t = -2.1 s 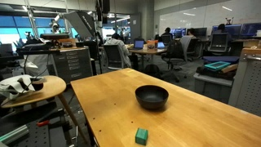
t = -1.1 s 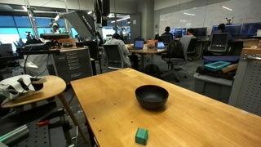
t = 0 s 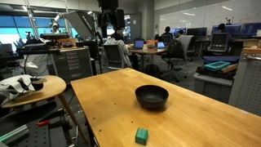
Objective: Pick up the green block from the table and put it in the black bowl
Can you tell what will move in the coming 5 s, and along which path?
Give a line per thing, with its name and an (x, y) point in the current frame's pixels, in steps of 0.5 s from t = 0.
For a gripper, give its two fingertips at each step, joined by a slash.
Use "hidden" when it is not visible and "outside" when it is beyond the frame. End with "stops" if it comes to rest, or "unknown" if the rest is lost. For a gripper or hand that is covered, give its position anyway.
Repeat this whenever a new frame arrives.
gripper: (118, 40)/(106, 38) (125, 52)/(110, 50) (128, 71)/(111, 68) (128, 86)/(109, 82) (133, 100)/(111, 94) (133, 116)/(111, 108) (133, 123)/(111, 116) (137, 122)/(115, 117) (145, 129)/(122, 125) (149, 140)/(126, 135) (147, 139)/(137, 137)

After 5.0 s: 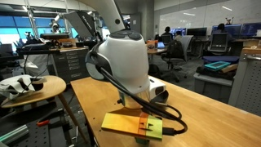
green block: (142, 136) (142, 136) (143, 132) (147, 115) (154, 88) (152, 77) (147, 80) (147, 89) (153, 97) (155, 100) (155, 100)
gripper: (147, 139)/(137, 137) (147, 139)/(137, 137) (149, 139)/(138, 137) (152, 120)/(142, 119) (163, 89)/(154, 89) (157, 77)/(148, 77) (148, 83)/(141, 82) (152, 92)/(145, 90) (158, 98)/(149, 96) (166, 91)/(150, 89) (173, 86)/(156, 85)

